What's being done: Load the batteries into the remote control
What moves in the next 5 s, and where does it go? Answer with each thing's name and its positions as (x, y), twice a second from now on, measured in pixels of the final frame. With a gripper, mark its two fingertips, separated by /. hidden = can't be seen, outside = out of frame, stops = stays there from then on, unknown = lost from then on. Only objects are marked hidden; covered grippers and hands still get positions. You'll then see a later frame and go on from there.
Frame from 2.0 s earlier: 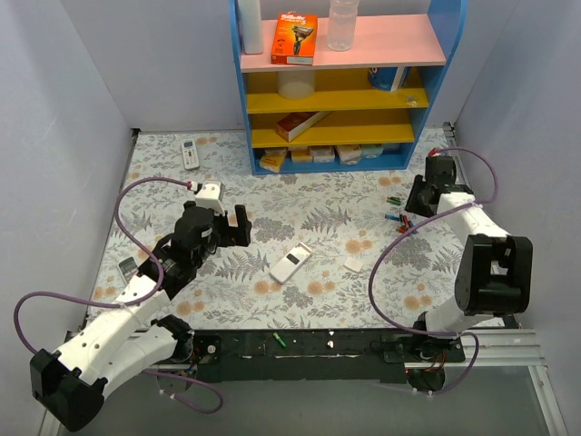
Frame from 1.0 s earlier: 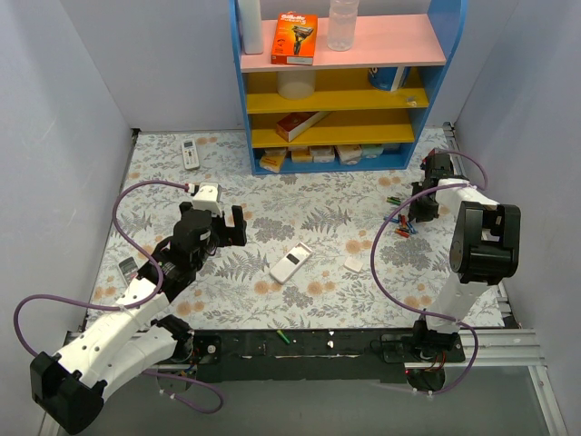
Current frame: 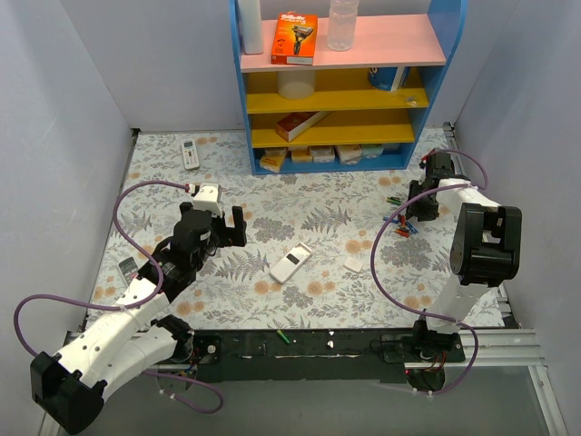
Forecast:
blue battery: (411, 227) (412, 228) (414, 230) (416, 233) (418, 235) (420, 236) (393, 226) (353, 225) (325, 238) (305, 244) (305, 240)
robot's left gripper: (211, 219)/(245, 222) (211, 219)/(245, 222) (211, 219)/(245, 222) (212, 219)/(246, 222) (213, 219)/(246, 223) (215, 220)/(249, 224) (228, 228)/(260, 234) (253, 252)/(283, 256) (260, 264)/(289, 272) (268, 264)/(296, 274) (274, 266)/(297, 275)
robot's right gripper: (408, 217)/(418, 219) (409, 219)/(417, 220) (410, 223)/(416, 224) (416, 225)/(423, 227) (414, 228)/(422, 230) (421, 231)/(421, 231) (399, 205)/(399, 205) (331, 219)/(331, 219) (303, 235)/(303, 235) (298, 233)/(298, 233) (299, 230)/(299, 230)

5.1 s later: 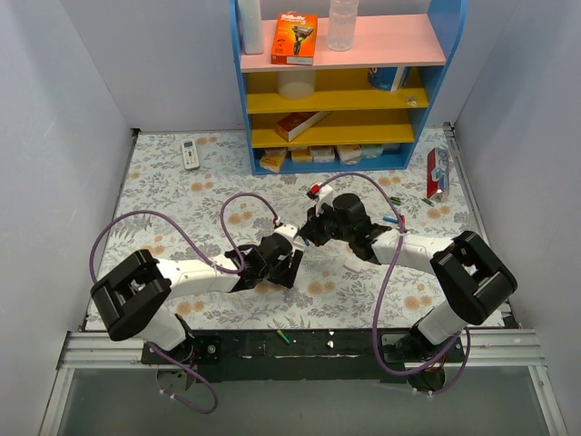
blue battery: (306, 241) (310, 244) (310, 249) (311, 252) (311, 253) (312, 254) (311, 254) (310, 254) hidden (308, 254) (307, 253)
robot's right gripper: (300, 231)/(300, 231) (300, 233)/(300, 233) (303, 238)/(303, 238) (305, 242)/(305, 242) (305, 245)/(305, 245) (305, 246)/(305, 246) (305, 247)/(305, 247) (306, 248)/(306, 248) (303, 252)/(306, 250) (305, 256)/(309, 252) (308, 259)/(312, 256)

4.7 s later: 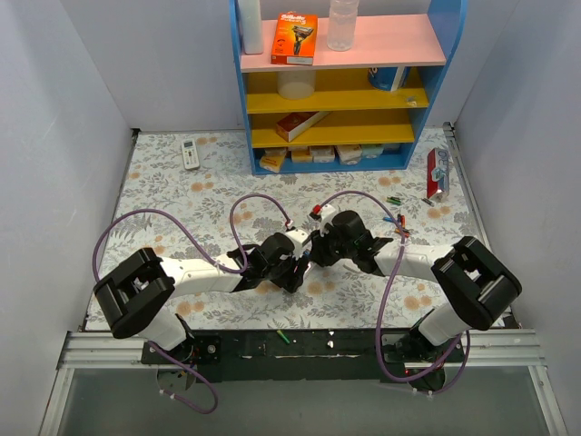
robot's left gripper: (287, 271)/(301, 280) (285, 269)/(299, 278) (285, 268)/(299, 277) (285, 268)/(299, 278) (285, 268)/(299, 278) (285, 269)/(299, 278) (285, 268)/(299, 277) (285, 268)/(299, 277) (284, 268)/(299, 277) (283, 267)/(298, 276) (271, 262)/(298, 277)
robot's right gripper: (308, 257)/(312, 254) (303, 261)/(306, 259) (306, 250)/(308, 248) (303, 249)/(305, 247) (302, 246)/(303, 245) (301, 246)/(301, 246) (302, 248)/(302, 248) (302, 249)/(302, 249) (305, 251)/(305, 251) (317, 238)/(322, 236) (365, 218)/(374, 218)

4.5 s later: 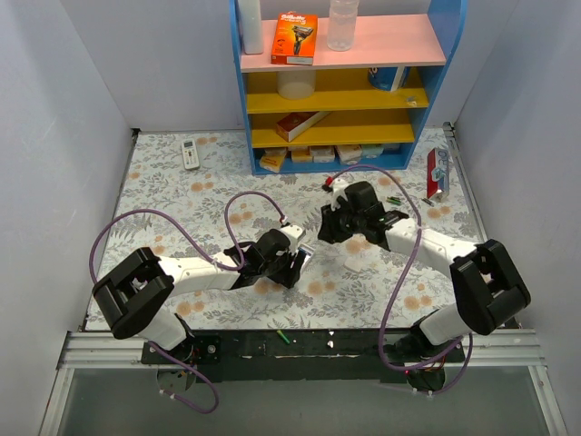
blue battery: hidden hidden hidden (390, 220) (390, 222) (389, 224) (380, 226) hidden hidden hidden (323, 257)
robot's left gripper: (282, 267)/(298, 276) (270, 262)/(297, 277) (254, 258)/(284, 269) (254, 225)/(287, 236) (233, 220)/(267, 232) (224, 220)/(259, 230) (223, 221)/(258, 231) (223, 222)/(258, 231) (223, 222)/(258, 232) (237, 226)/(269, 241) (256, 233)/(287, 246)
robot's right gripper: (319, 235)/(325, 232) (366, 218)/(375, 218) (382, 210)/(392, 210) (382, 208)/(391, 206) (382, 218)/(390, 215) (383, 221)/(389, 219) (374, 223)/(374, 223) (365, 233)/(369, 232) (369, 238)/(371, 238) (352, 249)/(352, 249) (326, 262)/(326, 262)

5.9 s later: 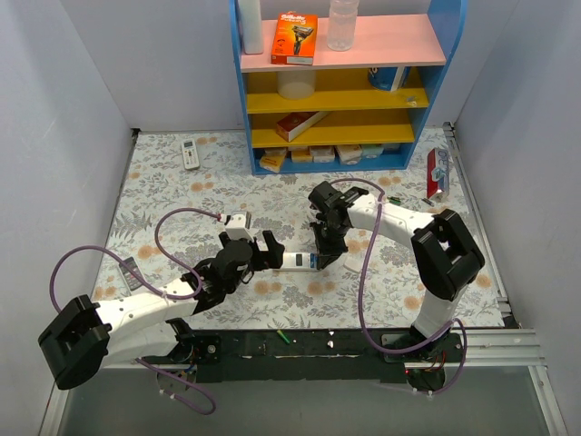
robot's left gripper: (253, 245)/(283, 245) (255, 244)/(284, 244) (255, 245)/(285, 245) (256, 245)/(285, 245) (256, 246)/(285, 246) (263, 253)/(293, 251) (264, 256)/(291, 253) (269, 262)/(292, 260) stops
robot's right gripper: (320, 267)/(320, 267) (320, 268)/(320, 268) (319, 268)/(320, 268) (316, 268)/(322, 268) (311, 254)/(319, 253) (320, 264)/(323, 261) (319, 264)/(323, 261) (318, 266)/(321, 264) (317, 268)/(319, 266) stops

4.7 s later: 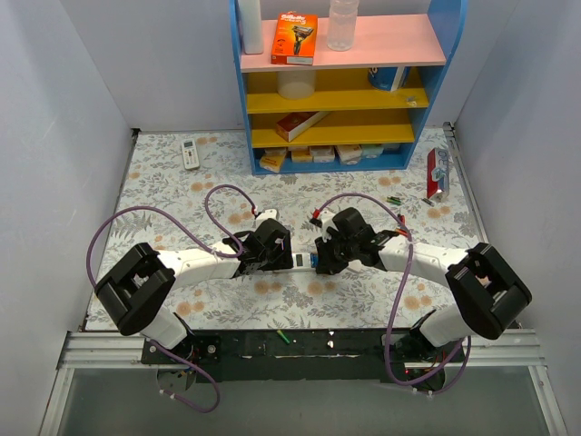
robot's left gripper: (273, 262)/(291, 261) (273, 262)/(291, 261) (273, 262)/(291, 262) (268, 260)/(293, 261) (270, 248)/(298, 260) (269, 249)/(289, 273) (284, 256)/(296, 278) (289, 261)/(297, 277) stops
robot's right gripper: (317, 269)/(317, 269) (316, 267)/(316, 267) (316, 270)/(316, 270) (317, 268)/(318, 268) (322, 259)/(325, 257) stops

